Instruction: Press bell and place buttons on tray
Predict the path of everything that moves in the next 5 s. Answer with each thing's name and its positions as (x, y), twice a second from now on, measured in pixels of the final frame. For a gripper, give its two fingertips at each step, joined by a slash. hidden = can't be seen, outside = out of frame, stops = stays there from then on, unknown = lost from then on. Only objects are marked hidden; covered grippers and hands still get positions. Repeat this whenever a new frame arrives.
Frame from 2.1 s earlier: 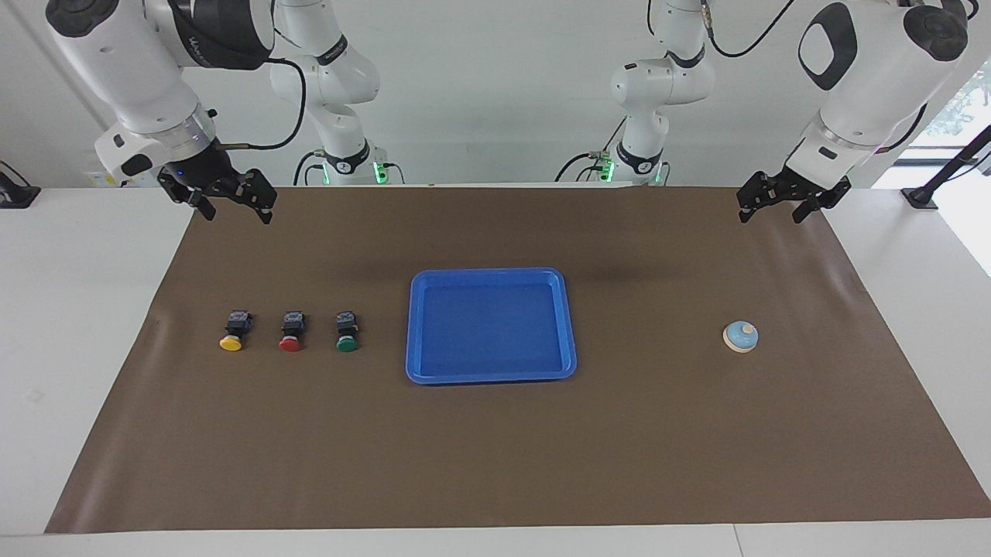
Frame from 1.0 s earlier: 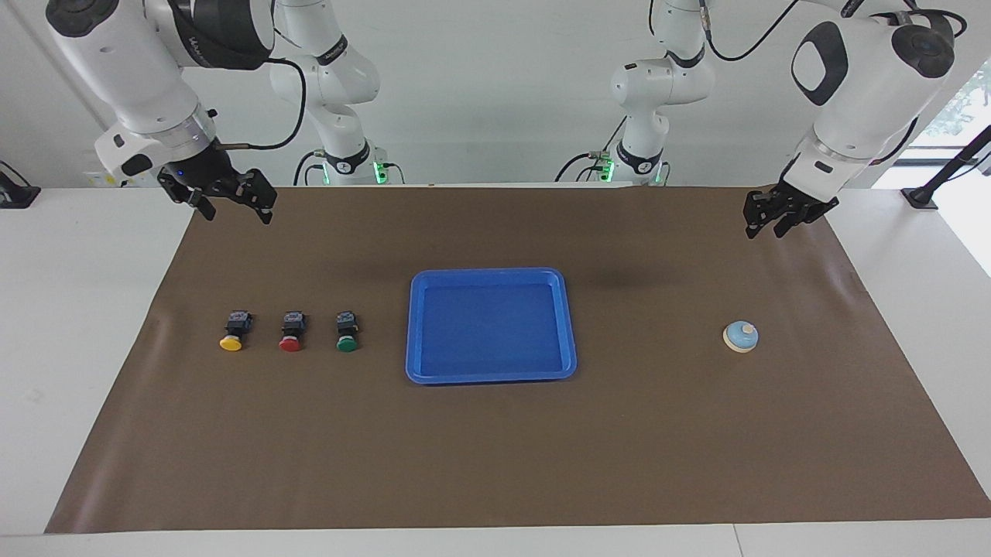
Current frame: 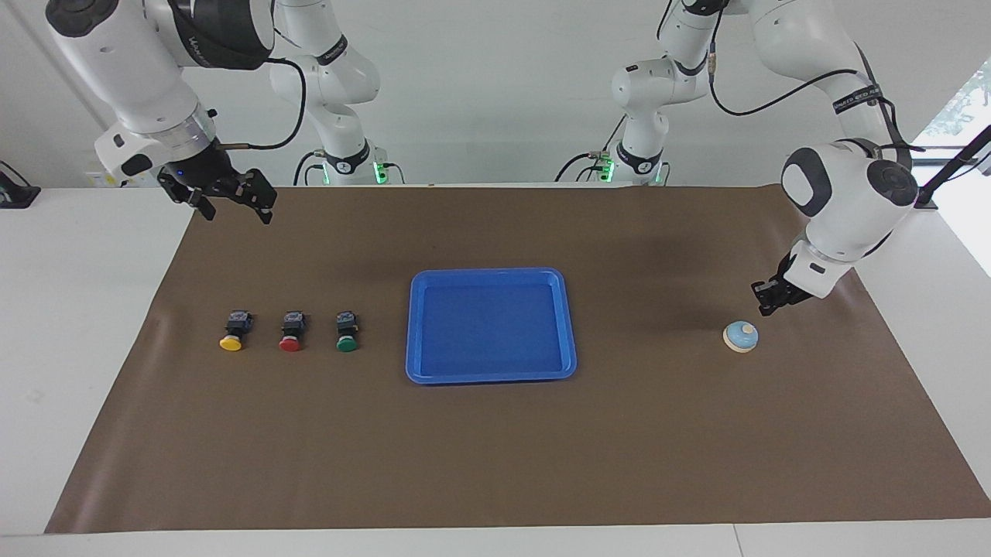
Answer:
robot's left gripper: (768, 309)/(769, 309) (764, 322)/(765, 322) (752, 328)/(752, 328) (753, 323)/(753, 323) (754, 273)/(783, 271) (743, 226)/(791, 225) (741, 221)/(788, 219) (742, 215)/(790, 213) (742, 215)/(789, 212) (746, 221)/(794, 218) (748, 222)/(797, 219)
robot's right gripper: (213, 215)/(265, 218) (213, 215)/(265, 218) (213, 215)/(265, 218) (213, 215)/(265, 218) (213, 215)/(265, 218) (213, 215)/(265, 218) (208, 215)/(261, 219) (196, 231)/(248, 234) (191, 296)/(240, 298) (202, 317)/(247, 318) (213, 312)/(254, 315)

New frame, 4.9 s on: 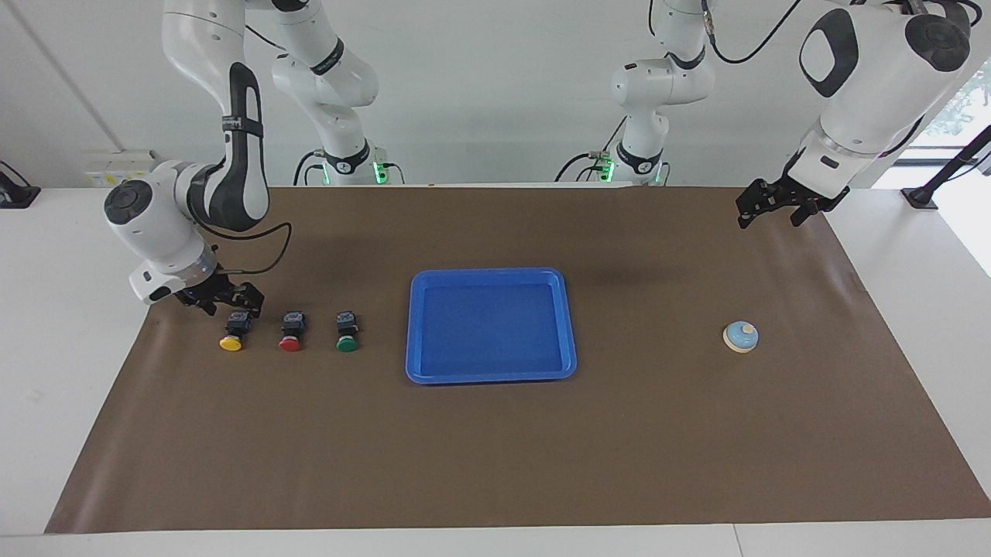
yellow push button: (234, 331) (234, 331) (235, 331) (292, 336) (387, 327) (438, 322) stops
red push button: (291, 331) (291, 331) (291, 331) (291, 331) (291, 331) (291, 331) (291, 331) (291, 331) (291, 331) (291, 331) (313, 327)
robot's right gripper: (213, 312)/(255, 314) (210, 316)/(251, 319) (227, 324)/(246, 325) (267, 329)/(287, 330) (405, 308)/(423, 312) (429, 311)/(447, 315) (406, 308)/(446, 313) (292, 313)/(338, 315) (271, 321)/(314, 322) (269, 322)/(307, 323) (281, 325)/(300, 325)

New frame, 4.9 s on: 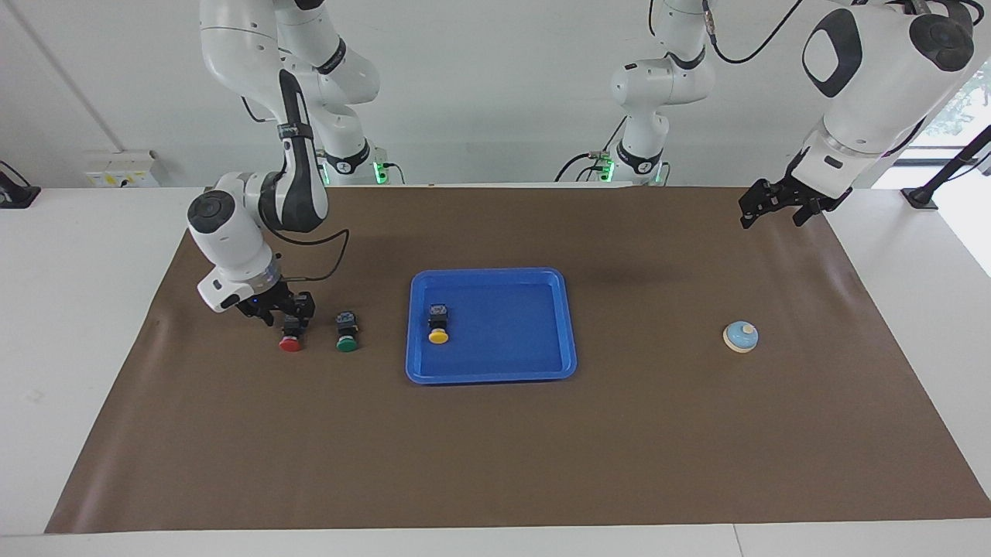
red push button: (291, 331) (370, 315) (466, 307) (475, 318) stops
green push button: (347, 331) (347, 331) (347, 331) (347, 331) (347, 331) (347, 331) (347, 331) (347, 331) (347, 331) (379, 323) (480, 306)
robot's right gripper: (281, 326)/(299, 326) (337, 309)/(357, 310) (458, 298)/(476, 299) (472, 314)/(490, 315) (450, 311)/(485, 314) (335, 304)/(380, 307) (310, 318)/(353, 315) (323, 320)/(365, 316) (336, 324)/(361, 322) (355, 319)/(374, 318) (474, 298)/(493, 299)

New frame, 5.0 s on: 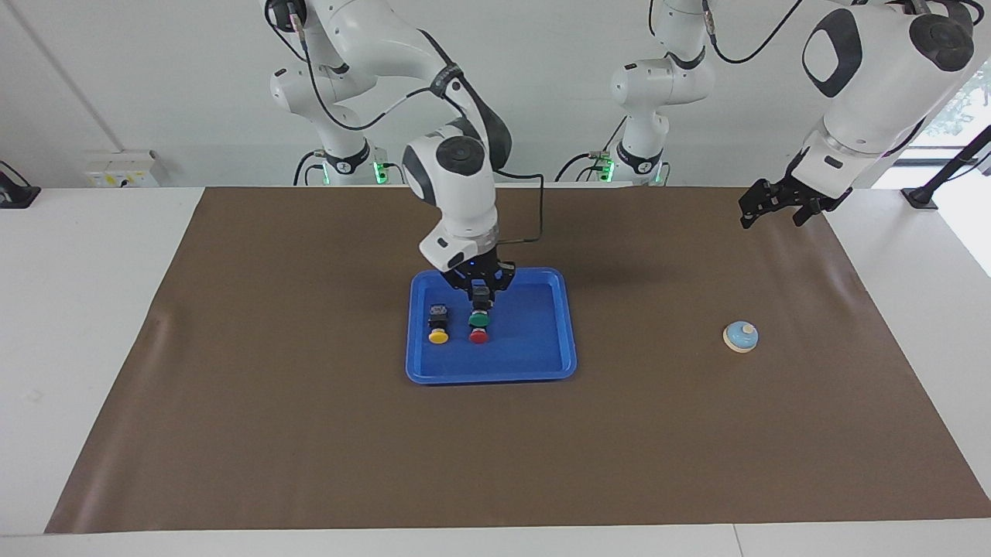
green push button: (480, 306) (504, 312) (515, 318) stops
robot's left gripper: (751, 222)/(799, 219) (751, 222)/(799, 219) (751, 222)/(799, 219) (751, 222)/(799, 219) (751, 222)/(799, 219) (751, 222)/(799, 219) (751, 222)/(799, 219) (752, 222)/(800, 219) (779, 244)/(796, 241) (770, 276)/(770, 276) (757, 301)/(757, 301)
robot's right gripper: (473, 298)/(492, 299) (507, 306)/(525, 307) (497, 304)/(527, 306) (449, 295)/(494, 300) (313, 261)/(367, 262) (226, 235)/(281, 238) (193, 227)/(248, 230) (197, 221)/(252, 225) stops

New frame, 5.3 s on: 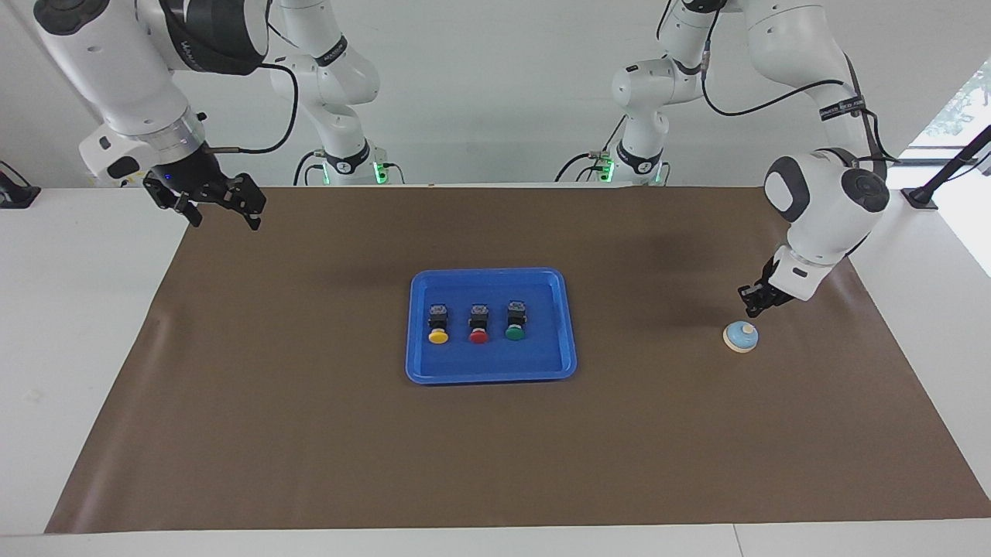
robot's left gripper: (756, 315)/(756, 315) (749, 327)/(750, 327) (749, 327)/(749, 327) (749, 326)/(750, 326) (763, 298)/(768, 297) (755, 265)/(798, 261) (757, 228)/(803, 224) (750, 214)/(798, 210) (740, 212)/(789, 210) stops

